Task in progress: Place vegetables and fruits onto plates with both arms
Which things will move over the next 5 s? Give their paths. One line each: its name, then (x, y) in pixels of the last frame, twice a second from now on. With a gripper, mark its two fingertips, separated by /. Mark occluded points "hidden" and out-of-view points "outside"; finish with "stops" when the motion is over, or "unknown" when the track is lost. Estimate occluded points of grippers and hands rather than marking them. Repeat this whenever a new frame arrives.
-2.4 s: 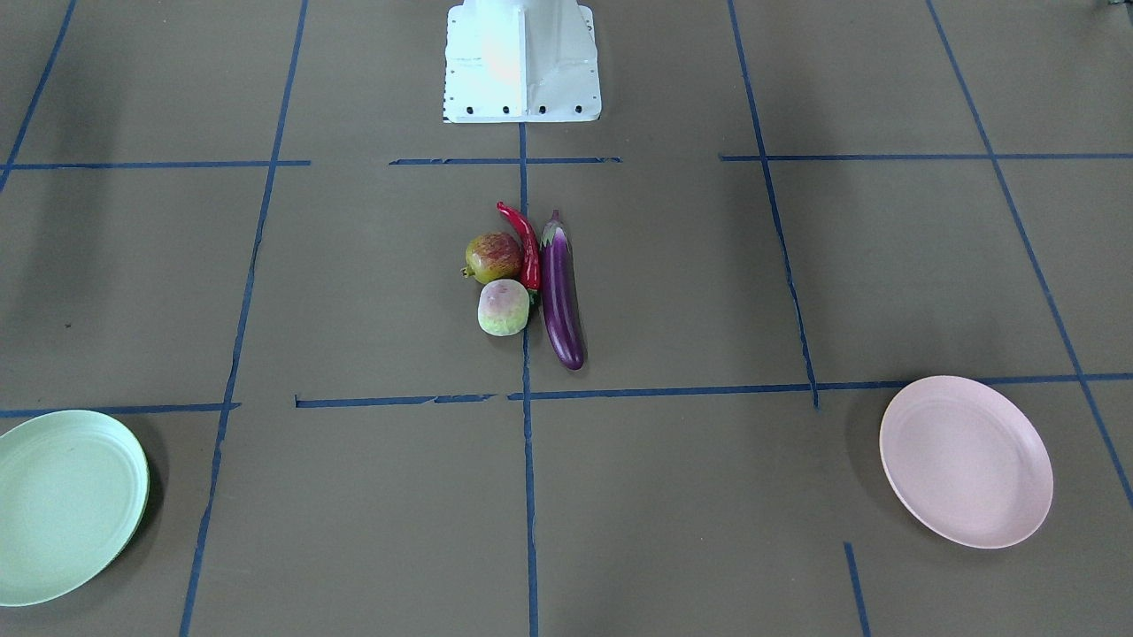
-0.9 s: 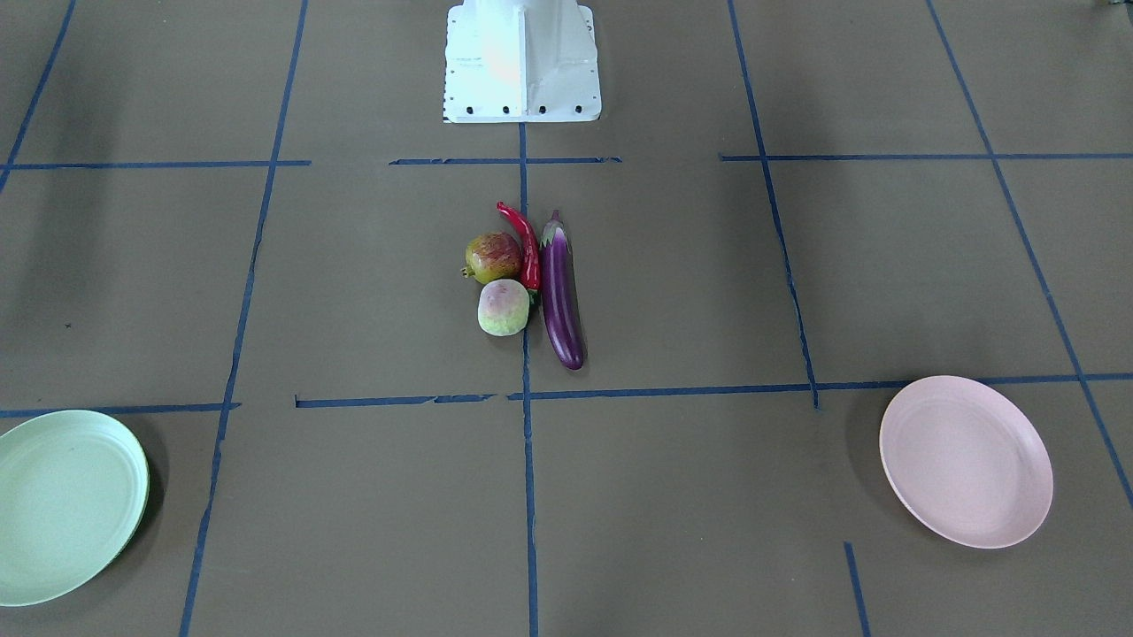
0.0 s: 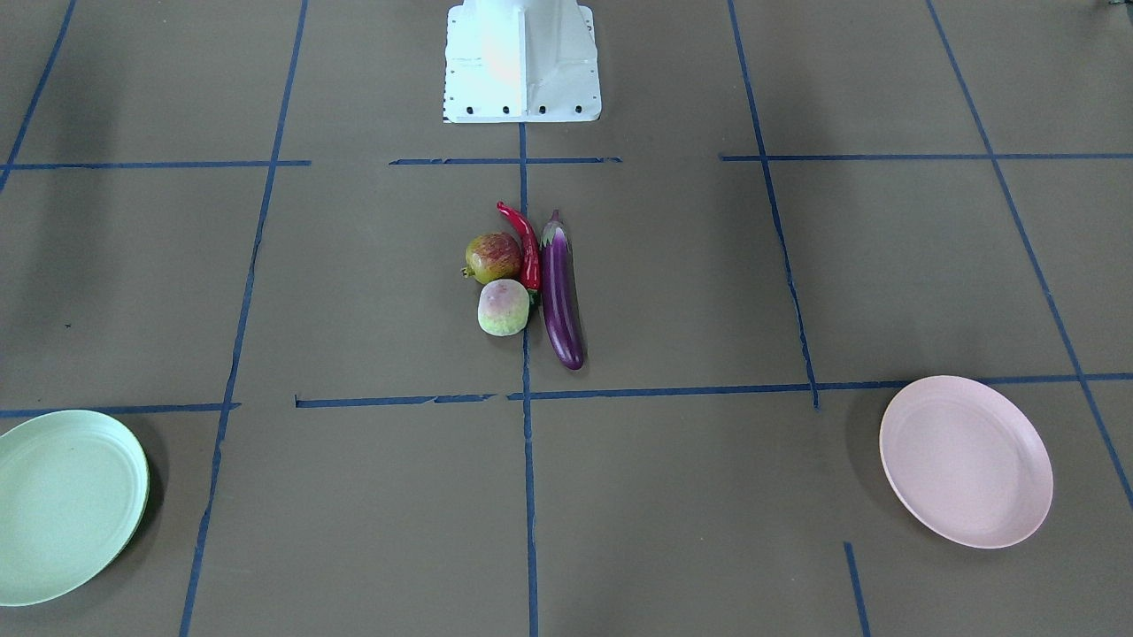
red-green pomegranate: (492, 258) (492, 258) (492, 258) (492, 258) (492, 258) (492, 258) (489, 256) (484, 252) (435, 216) (316, 276) (198, 356)
robot's left gripper: outside outside outside outside outside outside outside outside outside/(1071, 173) (987, 225)/(923, 214) (832, 236)/(769, 219)
robot's right gripper: outside (51, 201)/outside (295, 229)/(232, 230) (462, 231)/(407, 214) (498, 259)/(449, 233) (510, 256)/(460, 231) (522, 266)/(474, 240) (513, 264)/(471, 241) (465, 218)/(421, 197) (359, 266)/(306, 249) (212, 386)/(148, 371)

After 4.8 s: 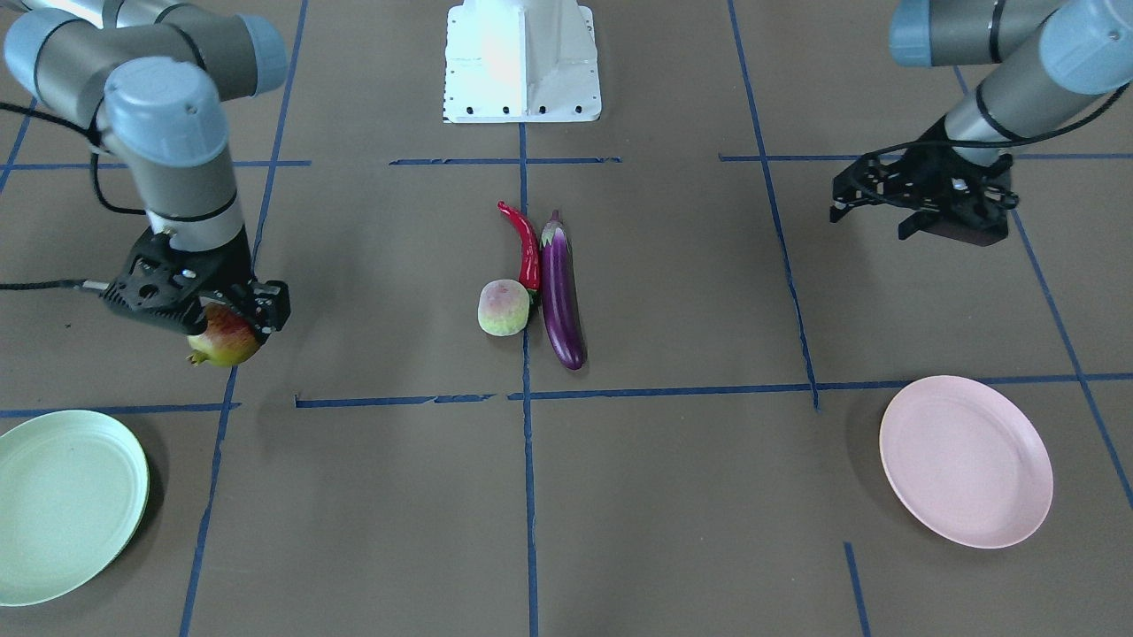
red-green pomegranate: (225, 334) (147, 397) (68, 459) (40, 487) (73, 472) (101, 460) stops
long purple eggplant: (561, 294) (561, 294) (561, 294) (561, 294) (561, 294) (584, 304) (718, 364) (852, 423) (938, 462) (994, 487) (1030, 504)
robot's left gripper: (896, 234)/(833, 218) (734, 240)/(672, 226) (648, 255)/(588, 247) (606, 244)/(552, 234) (581, 249)/(535, 239) (567, 255)/(544, 249) (622, 296)/(602, 293) (782, 355)/(762, 358) (942, 416)/(920, 421) (1003, 435)/(979, 438) (1028, 427)/(957, 435)
robot's right gripper: (262, 338)/(201, 322) (135, 454)/(67, 444) (66, 485)/outside (74, 482)/outside (96, 477)/(12, 469) (129, 464)/(46, 459) (268, 396)/(199, 385) (402, 320)/(342, 306) (494, 274)/(438, 259) (534, 285)/(480, 264) (539, 319)/(488, 294)

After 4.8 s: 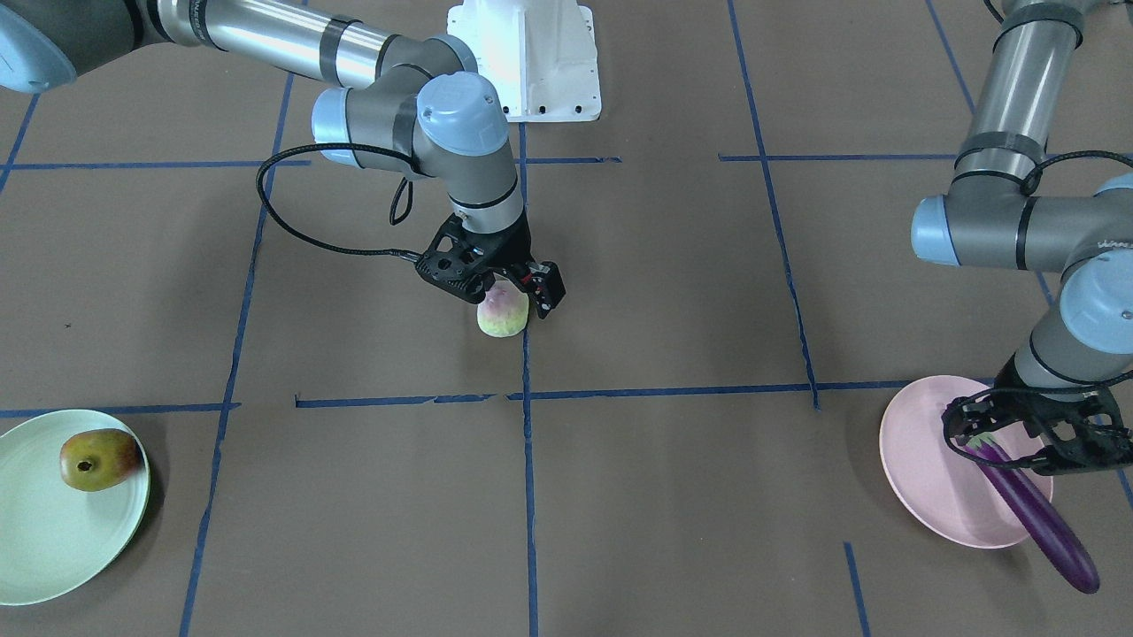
pale green-pink peach: (503, 308) (503, 306) (499, 309) (495, 312) (486, 317) (320, 406) (158, 492) (116, 505) (75, 518) (34, 531) (30, 533)
red chili pepper: (515, 257) (515, 257) (515, 257) (515, 257) (515, 257) (515, 257) (515, 257) (515, 257) (515, 257) (515, 257) (576, 286)
robot's left gripper: (1026, 431)/(963, 438) (1026, 426)/(954, 434) (1019, 427)/(949, 437) (1013, 427)/(943, 437) (911, 396)/(847, 407) (747, 320)/(689, 328) (638, 265)/(583, 272) (585, 232)/(531, 244) (552, 233)/(499, 248) (542, 243)/(493, 258) (517, 260)/(504, 264)
robot's right gripper: (543, 313)/(491, 289) (531, 317)/(480, 290) (529, 312)/(478, 284) (528, 311)/(477, 284) (512, 324)/(471, 303) (418, 390)/(370, 369) (200, 490)/(136, 470) (36, 540)/outside (31, 529)/outside (68, 520)/outside (51, 521)/outside

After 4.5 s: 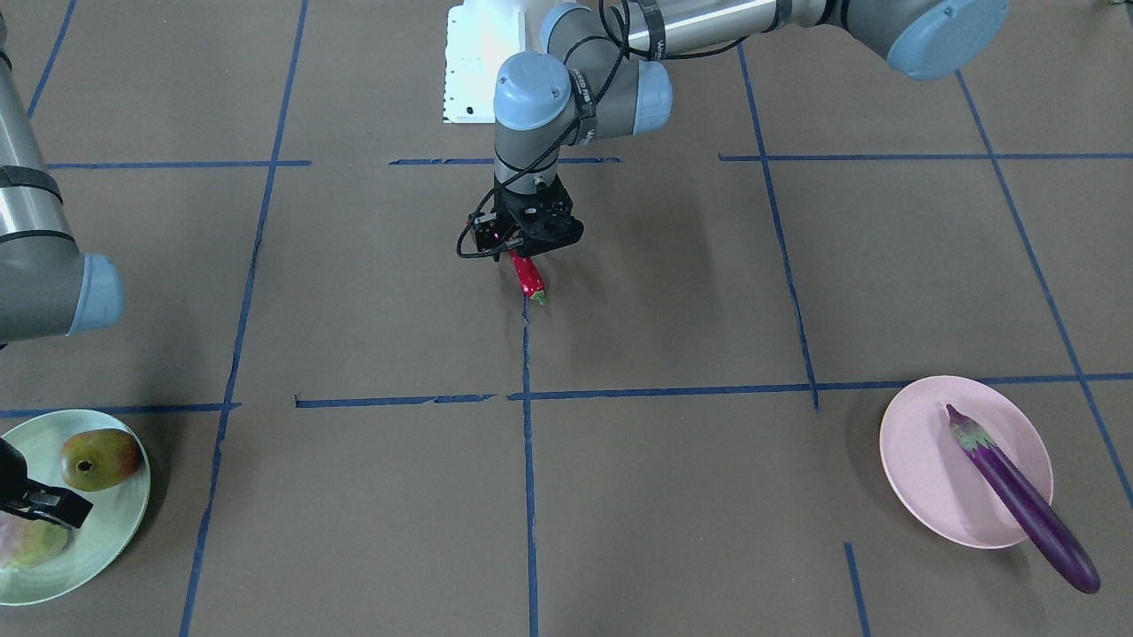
red chili pepper: (515, 257) (581, 289) (648, 322) (758, 368) (884, 420) (955, 449) stops
robot's left gripper: (541, 244)/(493, 258) (517, 262)/(505, 266) (622, 311)/(608, 315) (840, 381)/(824, 383) (978, 429)/(961, 430) (953, 442)/(936, 443) (1047, 449)/(977, 451) outside/(1103, 359) outside outside/(1121, 178) outside
robot's right gripper: (68, 520)/outside (48, 521)/outside (33, 457)/outside (41, 366)/outside (43, 341)/outside (55, 341)/outside (27, 333)/outside outside outside outside outside

